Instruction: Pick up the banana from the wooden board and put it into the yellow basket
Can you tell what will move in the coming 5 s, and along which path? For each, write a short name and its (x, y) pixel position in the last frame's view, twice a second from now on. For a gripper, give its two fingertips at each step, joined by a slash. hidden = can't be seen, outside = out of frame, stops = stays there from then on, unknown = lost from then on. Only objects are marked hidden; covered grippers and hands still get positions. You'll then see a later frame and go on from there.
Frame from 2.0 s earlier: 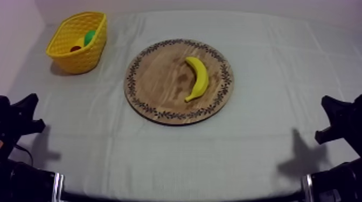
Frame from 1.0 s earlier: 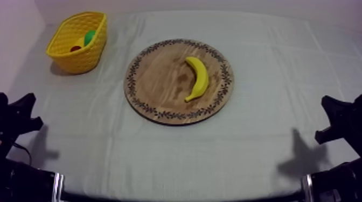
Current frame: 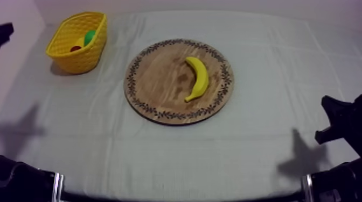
yellow banana: (200, 78) (200, 78) (200, 78) (200, 78) (200, 78) (200, 78) (200, 78) (200, 78) (199, 78) (198, 77) (195, 73)
robot's left gripper: (10, 29)/(10, 29) outside outside outside outside (188, 13)/(219, 13) (179, 26)/(216, 27) (176, 52)/(209, 55) (181, 65)/(210, 67) (185, 68)/(209, 71) (190, 64)/(202, 66)

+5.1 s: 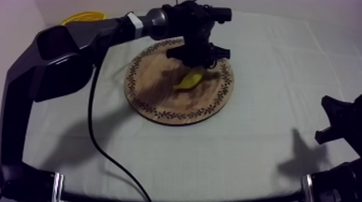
yellow banana: (195, 71) (175, 32) hidden hidden hidden (55, 2) (65, 11) (77, 21) (89, 32) (91, 36) (91, 36)
robot's left gripper: (189, 62)/(201, 64) (176, 24)/(190, 26) outside outside outside outside (63, 21)/(73, 20) (61, 27)/(73, 26) (53, 16)/(76, 11) outside outside

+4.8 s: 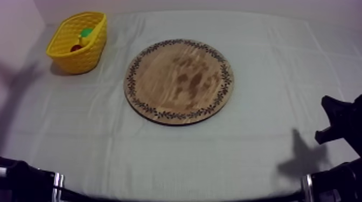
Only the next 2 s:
robot's left gripper: outside (1, 19)/(1, 19) (16, 78)/(16, 78) (31, 96)/(31, 96) (33, 98)/(33, 98)

